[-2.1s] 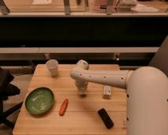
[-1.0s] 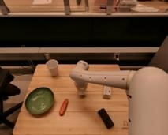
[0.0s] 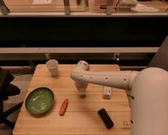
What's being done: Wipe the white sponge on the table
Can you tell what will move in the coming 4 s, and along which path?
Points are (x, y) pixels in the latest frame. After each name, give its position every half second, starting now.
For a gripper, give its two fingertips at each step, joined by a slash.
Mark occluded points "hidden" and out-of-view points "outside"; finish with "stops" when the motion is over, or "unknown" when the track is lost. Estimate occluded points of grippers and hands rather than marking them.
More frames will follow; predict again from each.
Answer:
white sponge: (82, 94) (82, 94) (83, 93) (84, 93) (85, 92) (85, 92) (85, 91) stops
robot's right gripper: (83, 90)/(82, 90) (84, 90)/(83, 90) (85, 89)/(83, 90) (86, 89)/(84, 90) (86, 89)/(84, 89) (87, 88)/(85, 89) (86, 88)/(85, 88) stops

